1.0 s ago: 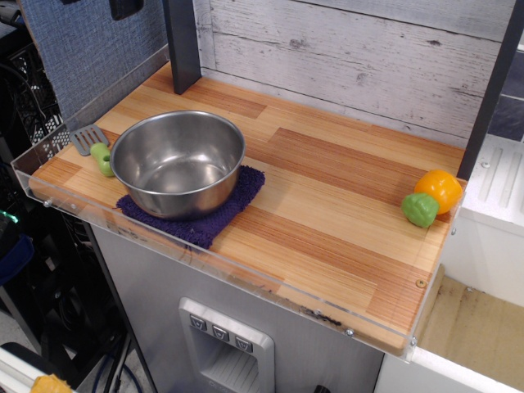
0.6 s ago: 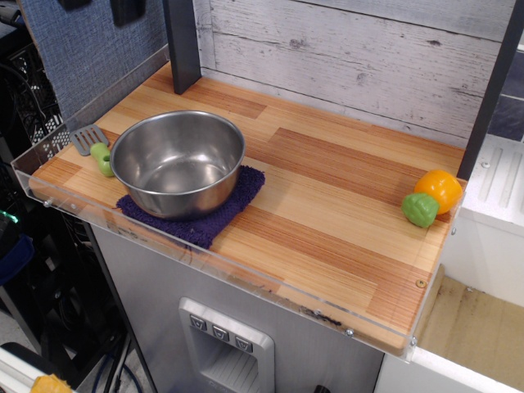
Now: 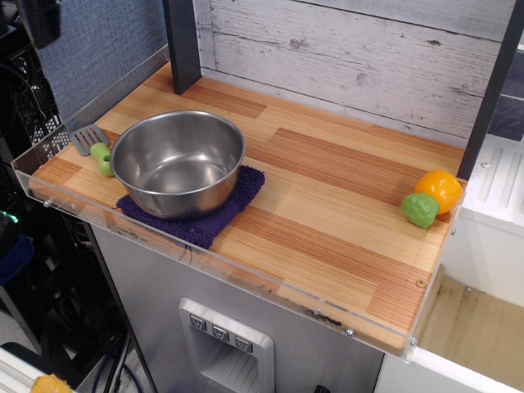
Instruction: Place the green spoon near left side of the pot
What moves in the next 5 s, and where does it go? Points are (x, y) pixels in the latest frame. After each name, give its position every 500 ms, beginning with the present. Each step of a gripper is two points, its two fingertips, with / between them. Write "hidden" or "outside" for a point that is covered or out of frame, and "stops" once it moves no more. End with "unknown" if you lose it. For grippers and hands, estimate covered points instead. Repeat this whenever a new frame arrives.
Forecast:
green-handled gray spatula: (93, 149) (93, 149) (93, 149) (95, 148) (97, 147) (94, 147) (93, 143) (75, 65) (137, 11) (209, 80) (251, 159)
black robot gripper: (0, 31)/(45, 46) (16, 92)/(69, 105) (53, 120)/(101, 137) (70, 144)/(116, 153) (78, 160)/(123, 170) (79, 155)/(105, 164) (78, 151)/(103, 161) (55, 71)/(84, 81) (116, 18)/(149, 29) (188, 86)/(220, 99) (230, 170)/(260, 181)

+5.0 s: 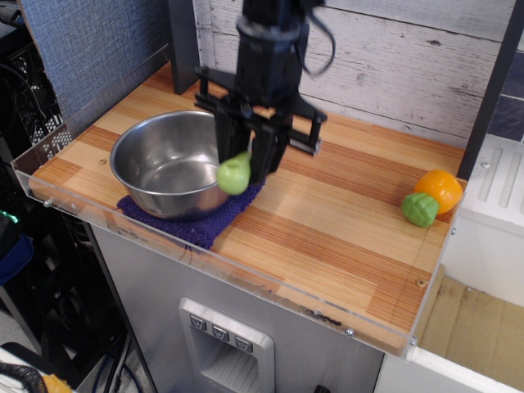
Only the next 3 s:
green-handled gray spatula: (251, 159) (261, 196) (262, 204) (262, 227) (259, 231) stops
steel pot: (178, 165) (178, 165) (178, 165) (174, 160) (171, 154) (171, 154) (166, 156)
black robot gripper: (230, 170)/(260, 181) (242, 205)/(268, 218) (245, 210)/(269, 225) (246, 211)/(283, 232) (250, 210)/(298, 237) (259, 209)/(305, 234) (256, 206)/(300, 233)

